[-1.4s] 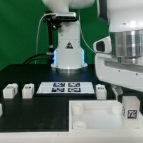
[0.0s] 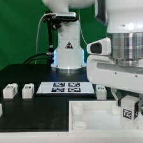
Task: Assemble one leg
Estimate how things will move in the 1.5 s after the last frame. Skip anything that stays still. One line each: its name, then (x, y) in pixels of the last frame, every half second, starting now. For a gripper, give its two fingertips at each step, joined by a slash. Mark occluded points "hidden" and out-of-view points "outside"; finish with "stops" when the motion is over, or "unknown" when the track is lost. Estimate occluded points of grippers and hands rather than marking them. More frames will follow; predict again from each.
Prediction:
gripper: (124, 107)/(137, 110) (128, 106)/(133, 111) (131, 105)/(131, 111) (132, 102)/(132, 115)

